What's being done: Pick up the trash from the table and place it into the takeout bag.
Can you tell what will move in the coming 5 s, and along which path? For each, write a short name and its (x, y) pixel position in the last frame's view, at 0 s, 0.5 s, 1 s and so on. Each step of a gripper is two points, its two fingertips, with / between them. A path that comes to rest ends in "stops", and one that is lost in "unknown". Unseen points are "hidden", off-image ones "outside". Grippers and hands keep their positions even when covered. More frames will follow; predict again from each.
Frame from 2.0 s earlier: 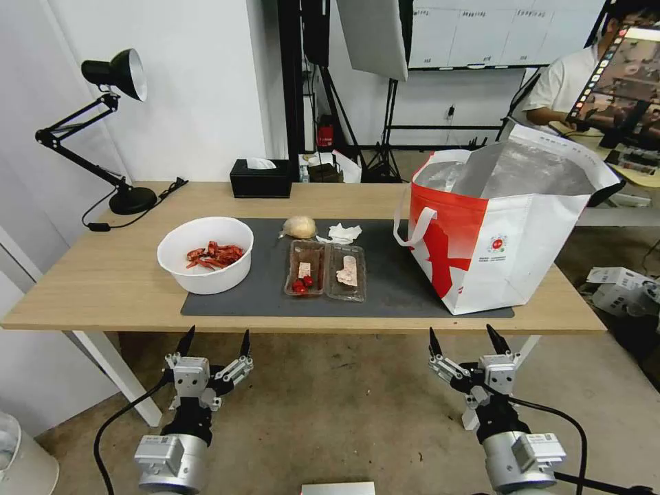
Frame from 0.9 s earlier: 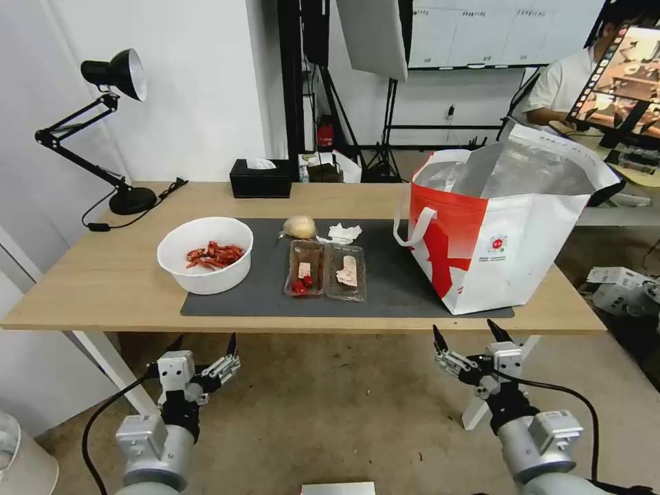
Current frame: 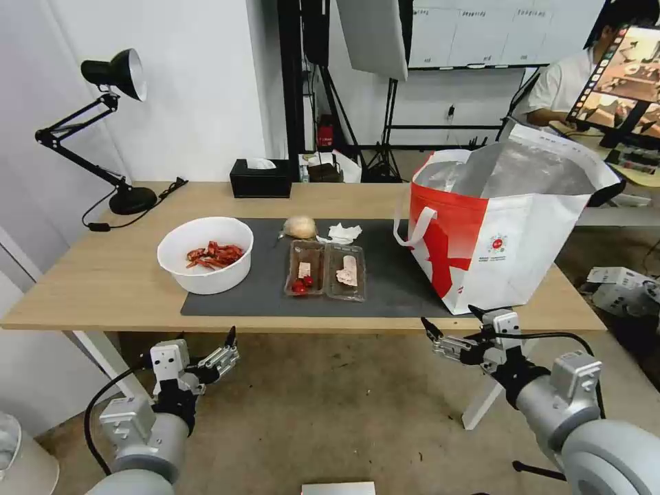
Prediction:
clear plastic clamshell box: (325, 271) (325, 271) (325, 271) (325, 271) (325, 271) (325, 271) (325, 270) (319, 267) (313, 264) (304, 264) (303, 266)
robot's left gripper: (180, 335)/(234, 328) (180, 336)/(233, 328) (181, 336)/(234, 328) (177, 333)/(230, 326) (171, 346)/(224, 337) (163, 353)/(216, 343) (164, 353)/(217, 344) (164, 351)/(216, 342) stops
robot's right gripper: (472, 307)/(424, 319) (467, 311)/(421, 321) (460, 308)/(415, 318) (427, 305)/(386, 311) (353, 302)/(322, 285) (330, 306)/(302, 280) (335, 302)/(311, 273) (343, 299)/(321, 270) (351, 269)/(325, 247) (312, 258)/(280, 242) (314, 271)/(283, 251)

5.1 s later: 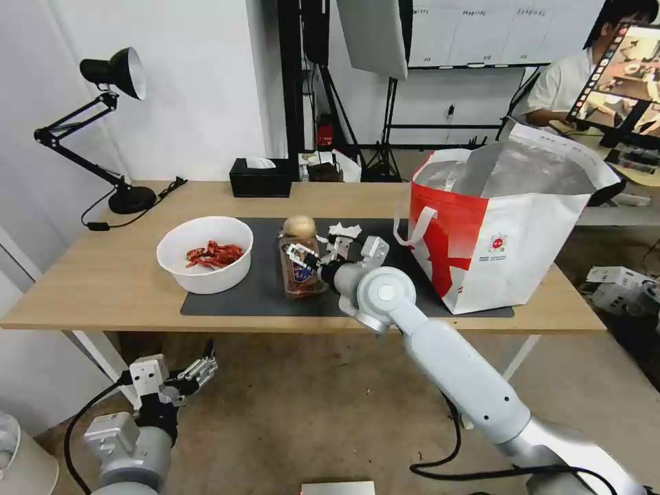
robot's left gripper: (159, 350)/(213, 339) (158, 344)/(212, 334) (173, 341)/(224, 331) (194, 324)/(238, 314) (216, 301)/(251, 289) (233, 293)/(264, 280) (249, 286)/(279, 271) (257, 285)/(287, 271) (271, 290)/(299, 273) (287, 290)/(312, 270) (294, 284)/(310, 270)
robot's right gripper: (314, 269)/(283, 249) (299, 220)/(282, 228) (286, 232)/(285, 232) (283, 246)/(283, 246) (284, 251)/(284, 251) (288, 247)/(288, 247) (296, 250)/(296, 251) (301, 254)/(301, 254) stops

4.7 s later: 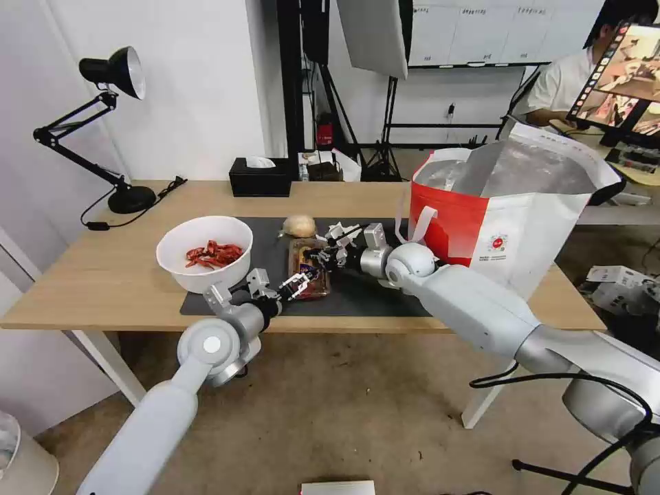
clear plastic clamshell box: (308, 268) (310, 268) (311, 268) (305, 254) (285, 170) hidden hidden hidden hidden hidden hidden
robot's left gripper: (291, 290)/(315, 270) (297, 280)/(308, 271) (302, 278)/(302, 278) (296, 268)/(296, 268) (273, 188)/(274, 188) (377, 121)/(378, 121) (450, 139)/(454, 143) (435, 118)/(463, 139) (333, 149)/(377, 168) (238, 228)/(285, 242) (175, 311)/(227, 315)
robot's right gripper: (305, 253)/(305, 253) (303, 255)/(302, 255) (305, 251)/(305, 251) (341, 205)/(331, 206) (411, 258)/(379, 272) (441, 308)/(398, 328) (443, 314)/(400, 331) (443, 309)/(400, 325) (453, 301)/(408, 314) (449, 305)/(404, 318) (464, 319)/(417, 325)

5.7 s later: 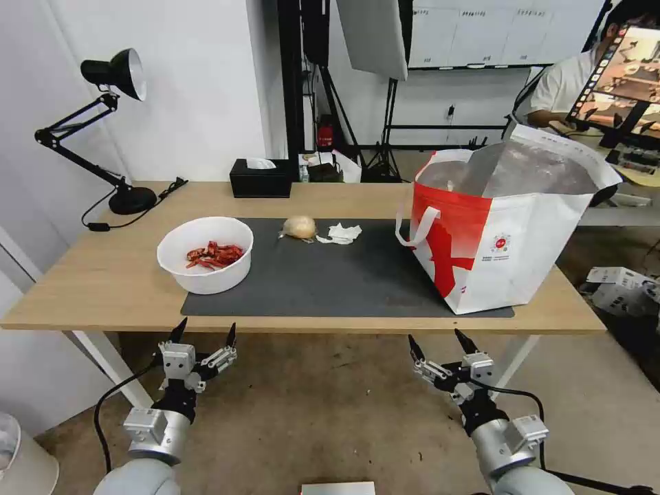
crumpled white tissue: (341, 234) (341, 234) (341, 234) (341, 234) (341, 234) (341, 234) (341, 234) (341, 233) (341, 231) (341, 197) (396, 145)
robot's right gripper: (456, 331)/(411, 337) (418, 297)/(379, 311) (359, 241)/(324, 257) (360, 219)/(325, 224) (360, 223)/(327, 227) (361, 228)/(328, 231) (360, 230)/(328, 233) (351, 232)/(336, 233) (344, 236)/(344, 236) (342, 202)/(342, 202) (382, 152)/(381, 152)

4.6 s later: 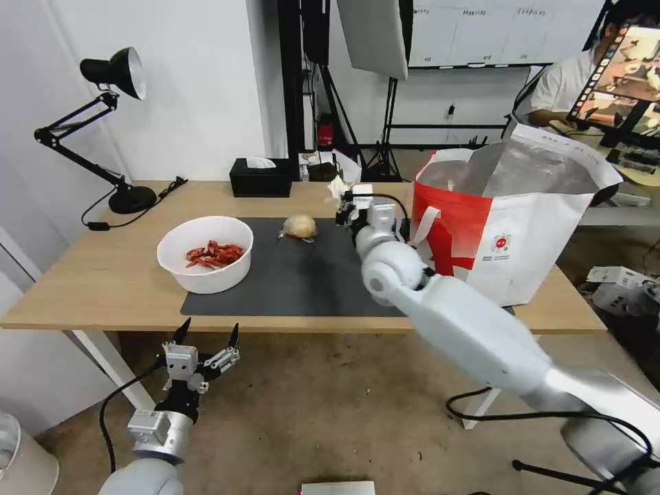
crumpled white tissue: (341, 191) (409, 133) (458, 129) hidden hidden hidden hidden hidden hidden hidden hidden
robot's right gripper: (343, 195)/(343, 195) (402, 142)/(402, 142) (467, 141)/(465, 141) (491, 141)/(461, 137) (443, 157)/(394, 156) (432, 255)/(386, 267) (433, 310)/(388, 323) (434, 310)/(389, 323) (431, 319)/(386, 332) (393, 276)/(353, 290) (328, 207)/(292, 218)

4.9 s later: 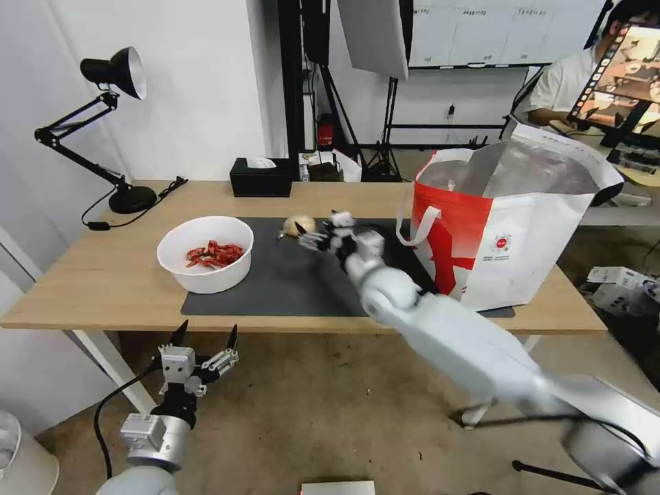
bun in plastic wrap: (299, 227) (299, 227) (299, 227) (299, 226) (304, 218) (338, 185) (414, 159) (491, 133) hidden hidden hidden
robot's right gripper: (339, 216)/(302, 228) (311, 202)/(278, 213) (321, 215)/(290, 227) (314, 224)/(297, 231) (307, 228)/(306, 229) (334, 191)/(332, 192) (457, 149)/(456, 149) (507, 139)/(490, 138) (536, 141)/(486, 139) (516, 145)/(459, 142) (438, 232)/(391, 243)

